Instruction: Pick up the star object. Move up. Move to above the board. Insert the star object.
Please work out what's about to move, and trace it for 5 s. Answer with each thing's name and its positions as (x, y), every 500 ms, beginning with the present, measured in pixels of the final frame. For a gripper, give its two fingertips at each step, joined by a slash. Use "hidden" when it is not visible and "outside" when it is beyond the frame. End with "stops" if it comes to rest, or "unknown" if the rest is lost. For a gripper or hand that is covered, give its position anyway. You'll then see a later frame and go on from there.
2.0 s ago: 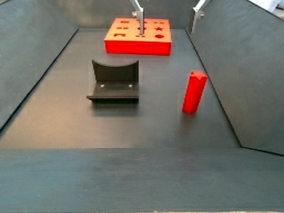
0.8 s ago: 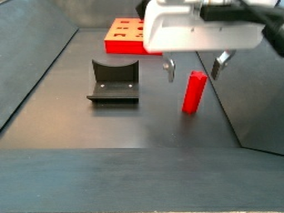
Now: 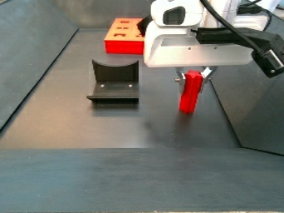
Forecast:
red star-shaped peg: (190, 92) (188, 89) (189, 82) (194, 69) (209, 40) (222, 13) (207, 2) hidden hidden hidden hidden
gripper: (182, 91)/(198, 90) (179, 89)/(196, 88) (178, 87)/(194, 86) (184, 67)/(202, 67) (197, 40)/(218, 40) outside/(237, 1) outside outside outside outside outside

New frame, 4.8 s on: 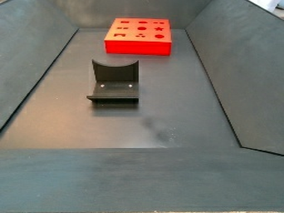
red star-shaped peg: hidden hidden hidden hidden (166, 3) (162, 5) (159, 9) (158, 14) (161, 15) (162, 18) (164, 20)
gripper: outside outside outside outside outside outside (154, 4)/(165, 5) (153, 10)/(163, 11) (156, 12)/(166, 13) (159, 12)/(168, 12) (158, 16)/(168, 17)

